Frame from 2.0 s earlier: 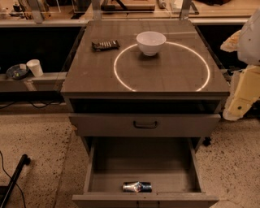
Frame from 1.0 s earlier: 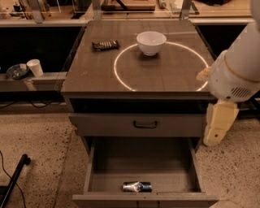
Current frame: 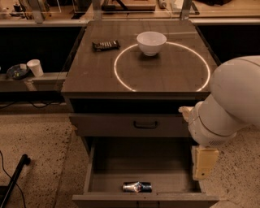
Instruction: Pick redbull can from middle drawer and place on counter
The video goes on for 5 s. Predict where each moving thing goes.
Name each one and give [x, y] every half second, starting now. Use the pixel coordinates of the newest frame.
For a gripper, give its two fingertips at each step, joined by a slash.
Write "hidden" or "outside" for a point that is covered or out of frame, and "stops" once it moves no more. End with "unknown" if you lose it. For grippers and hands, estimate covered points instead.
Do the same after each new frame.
yellow-fingered robot gripper: [198, 178]/[180, 110] [184, 173]/[167, 114] [164, 183]/[153, 132] [152, 194]/[145, 146] [152, 193]/[143, 145] [147, 190]/[140, 151] [145, 187]/[139, 158] [144, 189]/[138, 161] [143, 192]/[136, 166] [142, 193]/[136, 173] [140, 192]/[136, 176]

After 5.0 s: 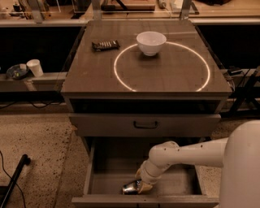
redbull can: [137, 187] [137, 180] [145, 172] [159, 158] [179, 134] [186, 116] [186, 109] [185, 82] [167, 64] [143, 56] [125, 62]
yellow-fingered robot gripper: [140, 192]/[136, 176] [141, 186]/[136, 170] [149, 180]/[145, 163] [163, 166]/[159, 149] [183, 142]/[180, 124] [189, 124]/[187, 107] [188, 116]/[187, 99] [190, 90]/[189, 71] [171, 71]/[171, 53] [144, 62]/[147, 47] [124, 67]/[128, 52]

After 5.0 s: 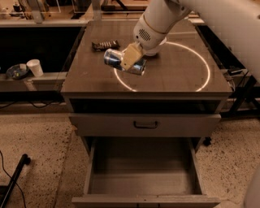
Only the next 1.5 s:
redbull can: [125, 62] [129, 62] [134, 62] [139, 62]
yellow-fingered robot gripper: [124, 67]/[128, 52] [127, 66]/[132, 52] [131, 66]/[137, 53] [135, 65]/[143, 54]

